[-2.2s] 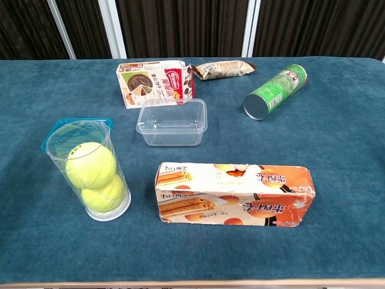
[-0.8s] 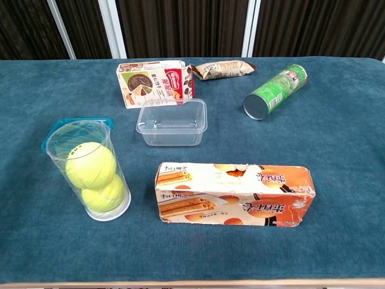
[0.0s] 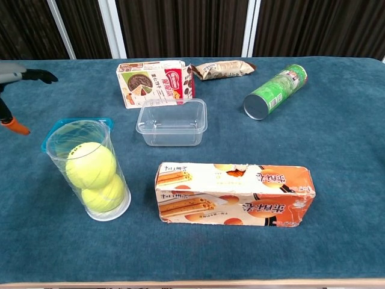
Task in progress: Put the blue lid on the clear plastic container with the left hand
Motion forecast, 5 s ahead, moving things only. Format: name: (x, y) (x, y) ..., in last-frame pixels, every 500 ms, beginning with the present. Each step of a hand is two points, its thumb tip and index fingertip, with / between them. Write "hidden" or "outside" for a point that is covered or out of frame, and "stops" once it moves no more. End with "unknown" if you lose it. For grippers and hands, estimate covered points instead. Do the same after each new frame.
blue plastic lid: (78, 135) (78, 135) (78, 135) (78, 135) (78, 134) (79, 133) (78, 133) (75, 129) (70, 114) (82, 86) (120, 73)
five-fingered robot hand: (29, 132)/(51, 83) (49, 142)/(70, 96) (60, 149)/(80, 104) (66, 153)/(86, 111) (67, 154)/(88, 115) (67, 155)/(89, 116) (67, 155)/(88, 116) (66, 150)/(85, 112) (62, 136)/(80, 96) (71, 108)/(90, 69) (110, 94)/(127, 56)

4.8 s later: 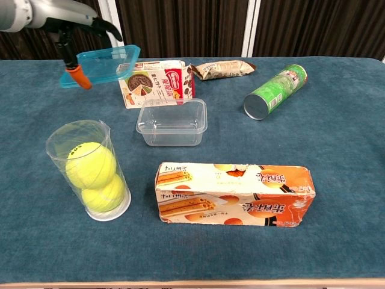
blue plastic lid: (101, 66) (144, 82) (164, 96) (171, 102) (174, 107) (173, 109) (171, 111) (168, 112) (168, 114) stops
five-fingered robot hand: (90, 88)/(109, 49) (136, 102)/(150, 66) (158, 116)/(169, 80) (164, 123)/(176, 86) (167, 128)/(179, 91) (166, 130)/(178, 93) (164, 132)/(176, 95) (161, 133)/(174, 96) (161, 135)/(174, 98) (164, 134)/(175, 98) (165, 135)/(176, 98)

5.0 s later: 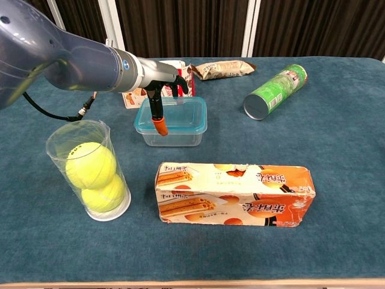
five-fingered robot hand: (165, 135)/(176, 98) (165, 137)/(176, 100) (164, 137)/(174, 99) (161, 136)/(174, 99) (160, 138)/(179, 95) (165, 117)/(183, 78) (183, 85)/(183, 76) (189, 86)/(184, 81) (194, 91)/(188, 86) (199, 98)/(192, 93) (198, 99)/(192, 94)

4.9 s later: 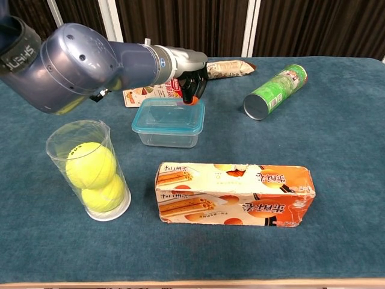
five-fingered robot hand: (198, 99)/(192, 95) (198, 97)/(192, 92) (205, 97)/(199, 93) (204, 105)/(198, 101) (198, 99)/(192, 94) (200, 101)/(194, 96) (200, 103)/(194, 98) (200, 105)/(194, 100) (201, 106)/(195, 101) (201, 107)/(195, 103) (204, 100)/(197, 95)

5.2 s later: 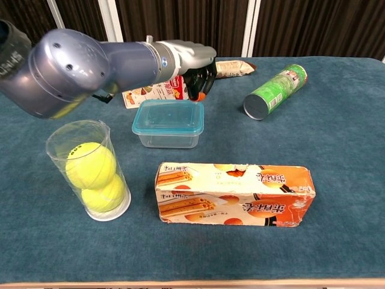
blue plastic lid: (168, 117) (168, 117) (168, 117) (168, 117) (168, 117) (168, 118) (168, 120) (169, 124) stops
five-fingered robot hand: (205, 96)/(199, 91) (189, 98)/(182, 93) (193, 112)/(185, 106) (195, 120)/(187, 115) (195, 124)/(186, 119) (191, 125)/(183, 120) (190, 128)/(182, 123) (192, 132)/(183, 126) (195, 135)/(185, 128) stops

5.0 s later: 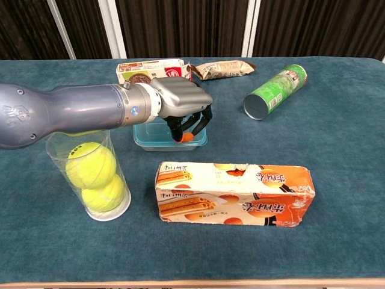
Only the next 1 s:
blue plastic lid: (170, 127) (165, 117) (165, 117)
five-fingered robot hand: (193, 137)/(183, 129) (191, 123)/(182, 117) (157, 76)/(180, 34)

